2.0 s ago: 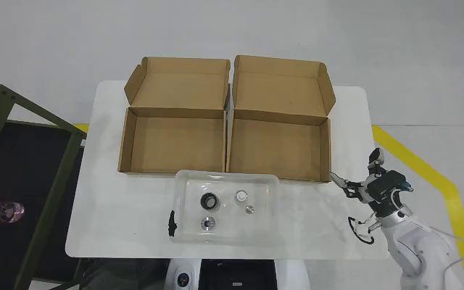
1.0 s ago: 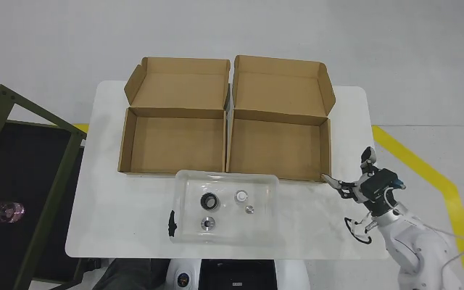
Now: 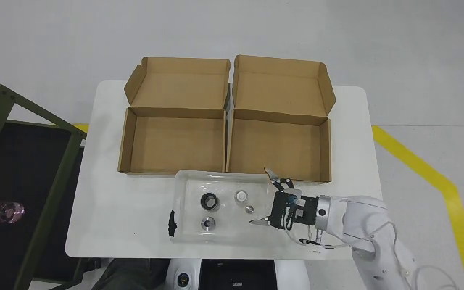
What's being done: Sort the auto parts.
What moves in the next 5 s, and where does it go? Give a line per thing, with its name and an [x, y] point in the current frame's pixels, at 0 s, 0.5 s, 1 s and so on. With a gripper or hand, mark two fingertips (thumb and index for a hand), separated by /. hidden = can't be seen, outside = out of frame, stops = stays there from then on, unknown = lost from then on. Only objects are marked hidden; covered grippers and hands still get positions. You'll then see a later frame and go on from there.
small white bottle: [241, 197] [241, 197] [241, 197] [241, 197] [241, 197] [233, 200] [228, 200] [233, 189] [241, 166] [250, 138] [253, 125]
robot's right gripper: [251, 225]/[262, 171] [235, 238]/[240, 182] [230, 237]/[234, 183] [233, 226]/[240, 179] [233, 210]/[237, 187] [225, 209]/[227, 195] [220, 210]/[221, 193] [223, 199]/[225, 181] [230, 176]/[234, 160] [242, 140]/[248, 128] [244, 128]/[250, 118]

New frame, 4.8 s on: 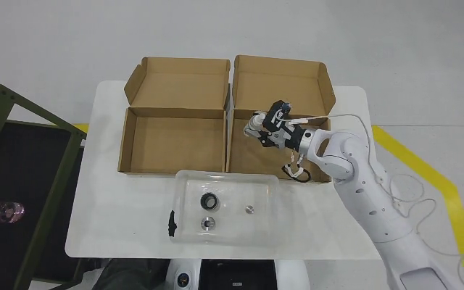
robot's right gripper: [245, 130]/[251, 119] [243, 129]/[249, 120] [238, 136]/[251, 118] [240, 138]/[257, 104] [241, 184]/[254, 131] [246, 221]/[252, 167] [243, 234]/[244, 185] [246, 230]/[247, 187] [247, 223]/[248, 195] [243, 213]/[243, 208] [226, 209]/[226, 203]

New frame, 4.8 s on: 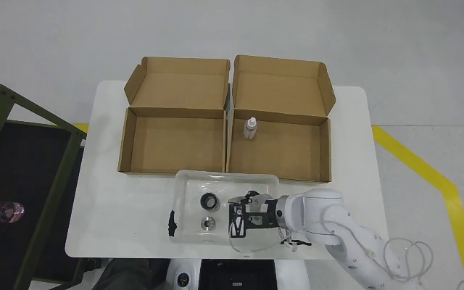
small metal fitting: hidden hidden hidden [241, 160] [252, 148] [264, 135] hidden hidden hidden [262, 136] [262, 136]
robot's right gripper: [232, 211]/[232, 205] [221, 200]/[222, 194] [226, 178]/[228, 171] [236, 164]/[238, 157] [249, 146]/[251, 141] [258, 139]/[260, 134] [260, 134]/[262, 130] [259, 137]/[261, 132] [257, 142]/[261, 133] [255, 140]/[261, 125] [233, 173]/[236, 154]

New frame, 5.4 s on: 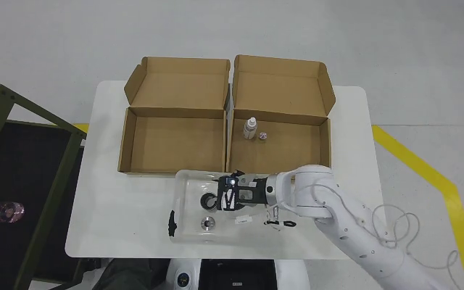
black cylindrical sleeve: [210, 202] [210, 202] [210, 202] [209, 202] [207, 202] [202, 201] [196, 198] [196, 191] [198, 177] [196, 146] [196, 130]
robot's right gripper: [213, 200]/[215, 179] [205, 216]/[206, 192] [208, 219]/[209, 184] [207, 216]/[209, 183] [205, 218]/[205, 185] [199, 212]/[200, 193] [194, 210]/[194, 189] [194, 204]/[196, 182] [194, 192]/[197, 170] [190, 157]/[196, 137] [191, 140]/[199, 122]

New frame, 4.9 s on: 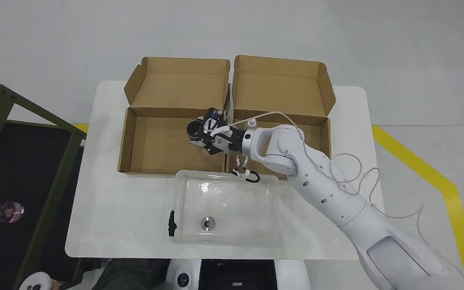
human hand: [55, 281]/[22, 289] [64, 272]/[30, 279] [58, 275]/[25, 281] [48, 280]/[18, 286] [41, 284]/[12, 289] outside outside outside outside outside outside
robot's right gripper: [190, 142]/[198, 124] [193, 137]/[201, 122] [194, 138]/[202, 123] [191, 141]/[201, 122] [176, 153]/[190, 113] [179, 193]/[187, 144] [188, 224]/[189, 175] [199, 231]/[198, 188] [204, 238]/[201, 196] [205, 238]/[202, 204] [200, 227]/[199, 214]

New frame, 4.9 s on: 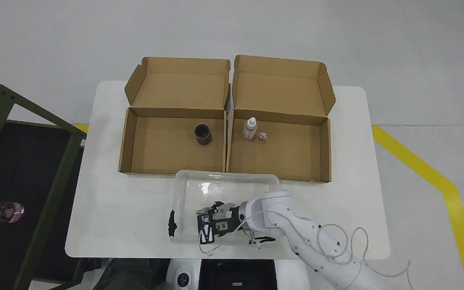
silver flanged bushing: hidden hidden [194, 203] [198, 187] [200, 171] [202, 155] [201, 146] [197, 147] hidden hidden hidden
robot's right gripper: [201, 228]/[200, 214] [195, 222]/[194, 208] [186, 214]/[186, 198] [195, 193]/[197, 176] [207, 167]/[211, 152] [196, 159]/[201, 145] [194, 150]/[198, 137] [189, 153]/[192, 141] [190, 158]/[192, 147] [192, 160]/[193, 149] [191, 163]/[193, 147]

